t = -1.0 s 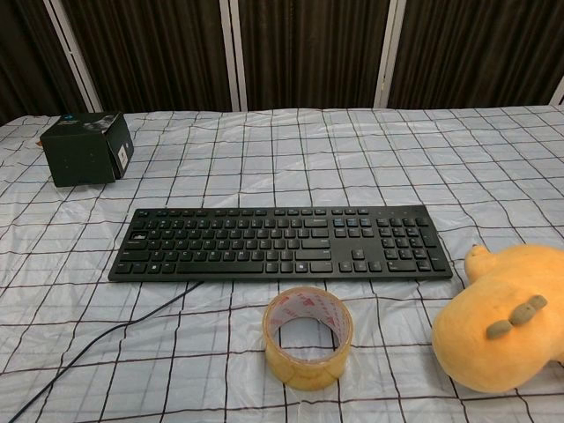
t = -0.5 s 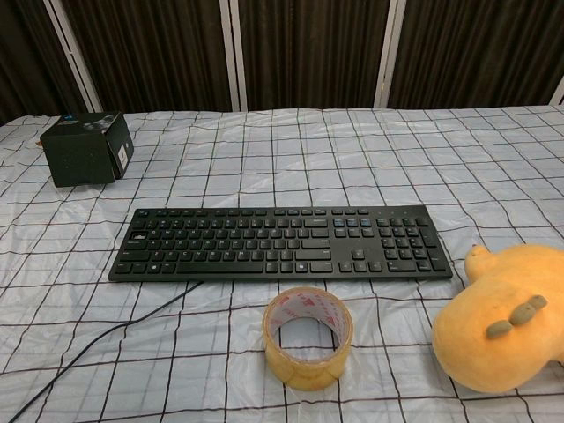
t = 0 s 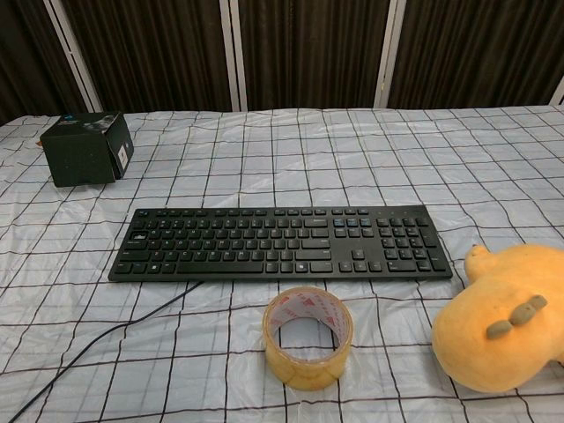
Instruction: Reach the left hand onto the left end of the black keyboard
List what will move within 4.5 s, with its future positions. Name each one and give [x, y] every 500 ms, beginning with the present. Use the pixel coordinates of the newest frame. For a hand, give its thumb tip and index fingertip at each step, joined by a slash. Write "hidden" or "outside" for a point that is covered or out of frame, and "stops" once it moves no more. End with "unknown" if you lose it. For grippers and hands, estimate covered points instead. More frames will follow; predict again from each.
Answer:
left robot hand: outside outside [21, 212]/[107, 181] [69, 234]/[141, 225] [100, 262]/[157, 249] [100, 269]/[151, 256] [105, 275]/[153, 261] [110, 280]/[157, 264] [114, 272]/[163, 259] [101, 224]/[158, 143]

